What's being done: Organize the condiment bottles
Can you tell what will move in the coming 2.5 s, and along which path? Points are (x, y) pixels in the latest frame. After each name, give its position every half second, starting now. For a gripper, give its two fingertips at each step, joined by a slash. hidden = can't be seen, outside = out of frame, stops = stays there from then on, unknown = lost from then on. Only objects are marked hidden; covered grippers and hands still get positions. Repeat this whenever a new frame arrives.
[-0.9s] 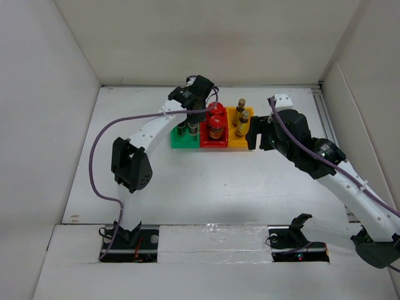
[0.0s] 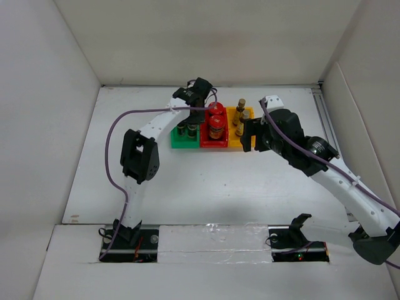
robot's left gripper: (190, 123)/(197, 123) (189, 126)/(198, 126) (188, 127)/(200, 126) (183, 117)/(205, 115) (142, 111)/(168, 103) (108, 140)/(133, 129)
robot's right gripper: (241, 139)/(260, 135) (240, 138)/(259, 134) (239, 138)/(259, 134) (239, 138)/(259, 134) (263, 127)/(288, 126) (316, 135)/(342, 139)

